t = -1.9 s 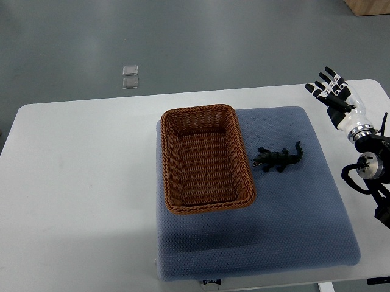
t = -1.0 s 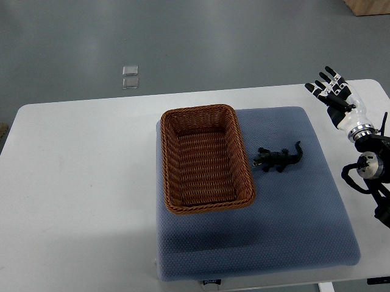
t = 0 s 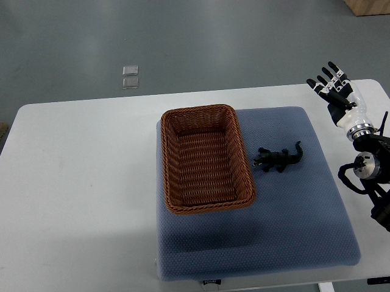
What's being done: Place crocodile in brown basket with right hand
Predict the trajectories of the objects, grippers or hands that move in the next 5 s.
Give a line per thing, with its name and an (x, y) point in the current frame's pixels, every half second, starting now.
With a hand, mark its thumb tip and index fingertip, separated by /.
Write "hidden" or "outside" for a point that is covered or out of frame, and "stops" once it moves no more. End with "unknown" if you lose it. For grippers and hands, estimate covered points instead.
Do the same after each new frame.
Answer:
white and black robot hand: (308, 81)/(330, 63) (301, 85)/(319, 58) (290, 105)/(294, 67) (284, 136)/(264, 94) (294, 146)/(263, 114) (303, 157)/(262, 133) (298, 163)/(257, 139) (292, 169)/(254, 146) (292, 170)/(255, 148) (292, 169)/(258, 149) (292, 168)/(261, 151)

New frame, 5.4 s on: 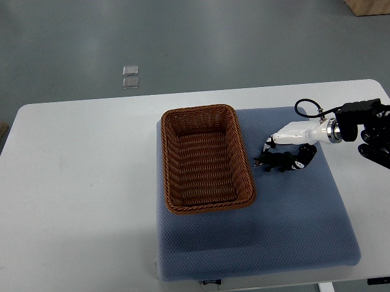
dark toy crocodile: (278, 159) (278, 156) (279, 152) (279, 149) (276, 139) (274, 130) (241, 125) (207, 125) (199, 141) (201, 145) (201, 145)
white and black robot hand: (292, 167)/(264, 152) (292, 162)/(264, 152) (292, 157)/(266, 149) (293, 154)/(267, 146) (290, 146)/(265, 136) (288, 138)/(263, 126) (255, 132)/(230, 121) (223, 131)/(196, 121) (218, 145)/(188, 128) (226, 145)/(188, 119) (245, 115)/(226, 80)

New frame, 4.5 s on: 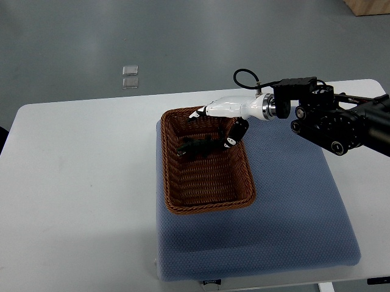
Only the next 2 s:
white and black robot hand: (226, 145)/(188, 119) (245, 115)/(226, 80) (269, 85)/(271, 45) (300, 69)/(319, 47) (302, 75)/(321, 57)

